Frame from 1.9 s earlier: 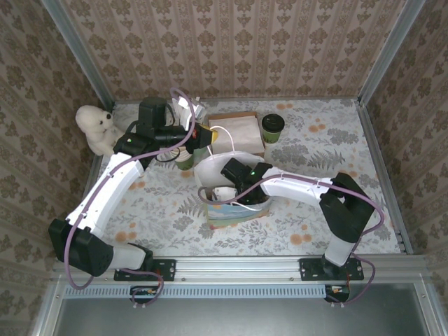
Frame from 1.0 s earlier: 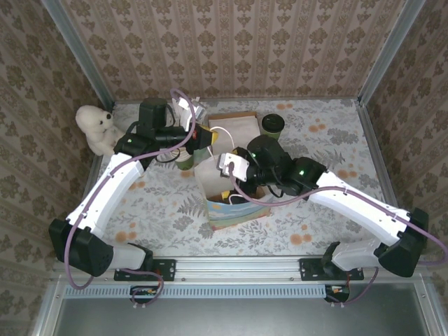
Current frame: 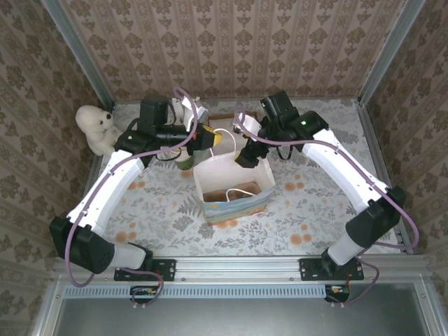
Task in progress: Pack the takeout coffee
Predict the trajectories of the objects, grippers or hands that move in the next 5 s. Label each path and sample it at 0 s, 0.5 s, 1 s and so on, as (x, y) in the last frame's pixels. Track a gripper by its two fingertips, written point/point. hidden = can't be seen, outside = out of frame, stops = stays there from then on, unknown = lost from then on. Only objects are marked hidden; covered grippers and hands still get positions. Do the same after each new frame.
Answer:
paper bag with handles: (234, 188) (234, 187) (234, 185) (225, 186) (224, 180) (224, 182) (223, 187) (236, 195) (237, 188) (231, 184) (229, 184)
brown pulp cup carrier: (233, 197) (233, 196) (233, 194) (227, 194) (225, 187) (223, 190) (220, 196) (234, 204) (234, 196) stops
robot's left gripper: (221, 137)/(221, 137) (225, 140)/(225, 140) (225, 139)/(225, 139) (205, 127)/(219, 142) (164, 135)/(189, 134) (165, 149)/(190, 143) (167, 156)/(192, 151) (185, 159)/(208, 156) (197, 158)/(219, 157) (185, 154)/(208, 151) (185, 154)/(208, 152)
robot's right gripper: (236, 159)/(244, 138) (235, 161)/(237, 148) (236, 156)/(236, 155) (236, 165)/(237, 164) (244, 163)/(244, 163) (243, 168)/(244, 167) (239, 170)/(239, 169) (256, 179)/(256, 179) (255, 171)/(255, 171) (243, 165)/(244, 165) (237, 164)/(245, 163)

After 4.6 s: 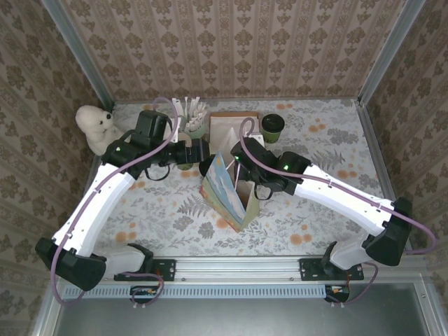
green coffee cup with black lid: (272, 128) (272, 128) (272, 128) (272, 128) (272, 128) (272, 128) (271, 128) (272, 129) (273, 132) (283, 154) (281, 170)
brown pulp cup carrier: (234, 195) (231, 194) (227, 193) stops
robot's left gripper: (184, 154)/(207, 151) (186, 154)/(209, 152) (188, 155)/(205, 158) (206, 149)/(214, 152) (218, 140)/(231, 147) (174, 134)/(200, 140) (161, 140)/(188, 142) (162, 141)/(189, 142) (162, 140)/(189, 141) (159, 144)/(186, 143) (153, 148)/(180, 144)
robot's right gripper: (242, 165)/(243, 165) (237, 164)/(249, 162) (247, 172)/(273, 159) (280, 144)/(308, 143) (271, 126)/(295, 127) (266, 118)/(289, 119) (265, 118)/(286, 120) (264, 121)/(285, 124) (266, 124)/(284, 126) (275, 145)/(294, 149) (271, 167)/(291, 169)

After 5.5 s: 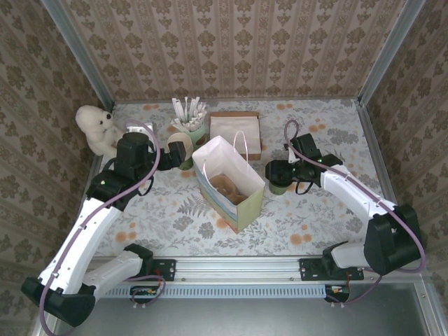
robot's right gripper: (269, 172)/(293, 173) (270, 168)/(296, 168) (270, 173)/(296, 171) (269, 174)/(294, 173) (268, 175)/(293, 175) (267, 178)/(293, 177) (268, 179)/(294, 177) stops

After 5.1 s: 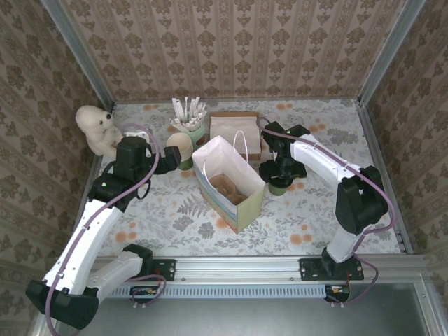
green coffee cup with black lid: (279, 181) (279, 181) (279, 181) (282, 177) (288, 148) (283, 116) (241, 127) (233, 144) (228, 159) (231, 171) (235, 178)
robot's left gripper: (147, 156)/(174, 151) (147, 156)/(173, 151) (147, 156)/(173, 151) (148, 156)/(174, 151) (152, 142)/(178, 137) (183, 141)/(208, 144) (187, 158)/(201, 161) (190, 160)/(201, 162) (194, 161)/(199, 162) (193, 163)/(197, 164) (190, 169)/(205, 175)
robot's right gripper: (268, 182)/(294, 178) (267, 181)/(293, 178) (267, 182)/(293, 178) (272, 179)/(293, 176) (285, 154)/(309, 149) (278, 123)/(306, 115) (230, 146)/(255, 130) (231, 151)/(256, 138) (224, 168)/(247, 154) (223, 179)/(245, 165) (224, 185)/(245, 171)

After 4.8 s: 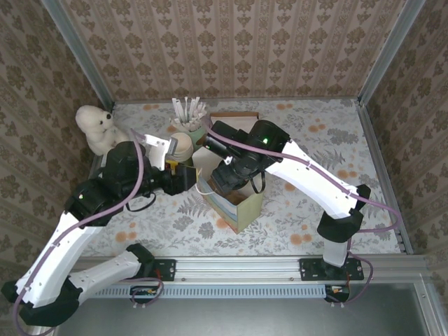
green coffee cup with black lid: (234, 176) (235, 181) (236, 185) (236, 189) (236, 191) (235, 192) (234, 191) (237, 191) (237, 190) hidden hidden
robot's left gripper: (184, 166)/(198, 170) (189, 171)/(206, 178) (191, 176)/(208, 185) (188, 174)/(206, 183) (174, 159)/(197, 162) (189, 151)/(204, 155) (197, 154)/(201, 156) (199, 155)/(199, 155) stops
robot's right gripper: (223, 183)/(245, 169) (224, 187)/(246, 173) (223, 190)/(244, 177) (225, 195)/(245, 181) (226, 198)/(245, 183) (225, 199)/(241, 183) (225, 203)/(239, 186) (232, 205)/(246, 189) stops

